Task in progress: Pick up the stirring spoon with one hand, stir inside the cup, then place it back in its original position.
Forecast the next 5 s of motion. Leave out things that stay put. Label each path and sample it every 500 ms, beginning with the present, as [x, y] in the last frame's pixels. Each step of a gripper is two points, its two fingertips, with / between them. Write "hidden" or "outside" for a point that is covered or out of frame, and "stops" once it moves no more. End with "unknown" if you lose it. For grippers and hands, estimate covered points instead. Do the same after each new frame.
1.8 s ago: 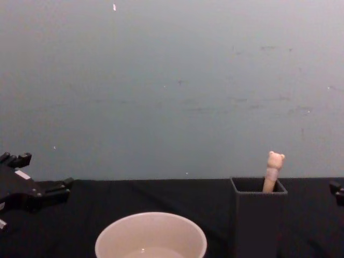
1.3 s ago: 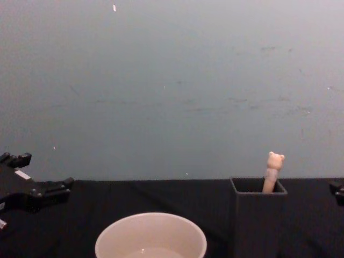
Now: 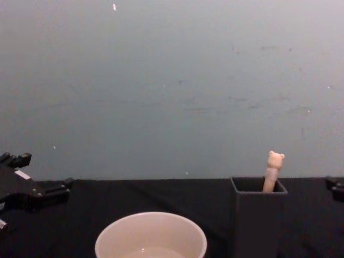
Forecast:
spoon with pink bear handle: [264, 207] [264, 207] [264, 207] [264, 207] [264, 207] [264, 207] [264, 207] [264, 207] [263, 200] [262, 159] [269, 110]
robot's right gripper: [331, 181]/outside [317, 163]/outside [281, 162]/[310, 158] [257, 167]/[287, 160] [250, 166]/[279, 157] [250, 166]/[279, 157] [253, 165]/[274, 158] [262, 163]/[269, 160] [261, 158]/[268, 156] [264, 111]/[271, 109] [279, 53]/[287, 52]

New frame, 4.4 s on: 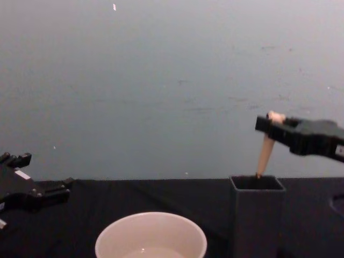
spoon with pink bear handle: [260, 170] [271, 114] [255, 101] [216, 116] [177, 151] [159, 187] [152, 208] [156, 213] [170, 220] [163, 226] [147, 220]
robot's right gripper: [262, 121]/[269, 119] [277, 62]/[284, 60] [259, 52]/[266, 51] [219, 63]/[226, 61] [173, 96]/[181, 92] [154, 137]/[161, 132] [145, 160]/[152, 154] [148, 166]/[156, 160] [167, 168]/[174, 161] [155, 173]/[162, 166] [135, 172]/[143, 164]

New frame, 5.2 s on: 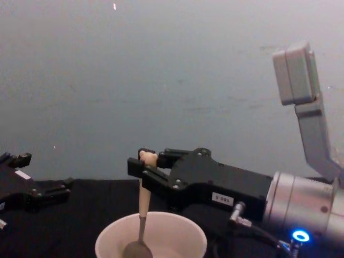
spoon with pink bear handle: [143, 214] [163, 210] [169, 224] [150, 226] [151, 211] [169, 207] [171, 218] [155, 224] [146, 214] [155, 206] [170, 205]
robot's right gripper: [134, 164]/[142, 157] [155, 162]/[162, 156] [164, 172]/[171, 164] [139, 175]/[147, 166] [135, 160]/[143, 153] [164, 158]/[171, 152] [170, 169]/[177, 161] [144, 171]/[152, 164] [133, 165]/[141, 158] [150, 157]/[158, 151] [162, 157]/[170, 151]

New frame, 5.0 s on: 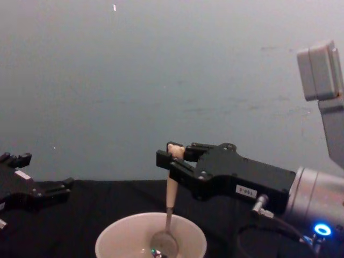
spoon with pink bear handle: [170, 205] [173, 187] [192, 140] [231, 114] [266, 113] [272, 134] [265, 164] [258, 198] [257, 212] [257, 214] [263, 210]
robot's right gripper: [162, 157]/[170, 151] [167, 136]/[174, 131] [187, 84]/[195, 80] [231, 54]/[238, 50] [274, 58]/[281, 54] [274, 82]/[281, 78] [260, 122]/[266, 117] [252, 155]/[258, 150] [250, 165]/[256, 160] [250, 165]/[257, 160] [242, 169]/[261, 154]

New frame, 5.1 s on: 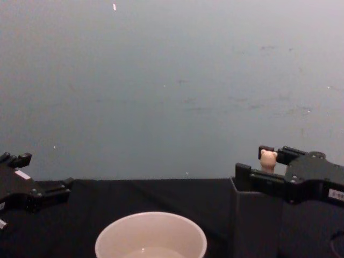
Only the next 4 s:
robot's right gripper: [241, 170]/[262, 153] [238, 173]/[266, 150] [267, 100]/[301, 86] [305, 136]/[343, 127] [292, 182]/[329, 171] stops

